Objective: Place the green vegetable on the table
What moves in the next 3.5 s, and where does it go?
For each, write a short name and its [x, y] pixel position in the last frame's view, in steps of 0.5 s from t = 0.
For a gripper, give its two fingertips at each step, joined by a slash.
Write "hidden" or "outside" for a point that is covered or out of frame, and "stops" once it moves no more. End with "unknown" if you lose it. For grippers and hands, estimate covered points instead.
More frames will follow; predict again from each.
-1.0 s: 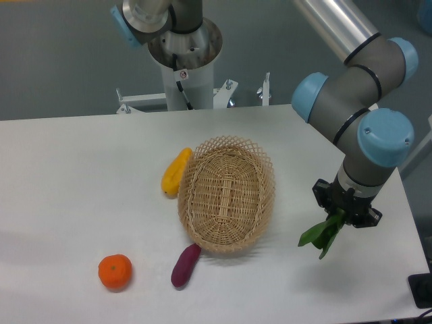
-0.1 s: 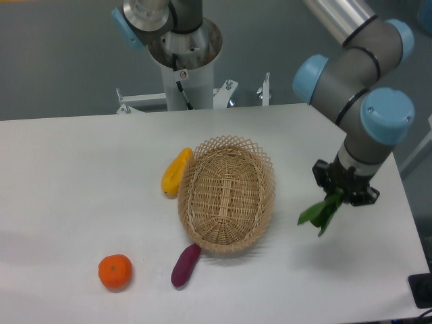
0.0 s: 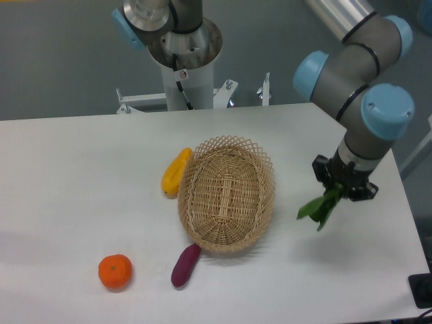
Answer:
green bok choy: [325, 203] [317, 176] [309, 167] [306, 172] [306, 177] stops
gripper: [333, 197]/[331, 195] [325, 166]/[323, 164] [316, 164]/[313, 161] [320, 168]/[308, 157] [328, 172]/[302, 150] [341, 173]/[313, 152] [370, 173]/[339, 150] [372, 205]/[338, 180]

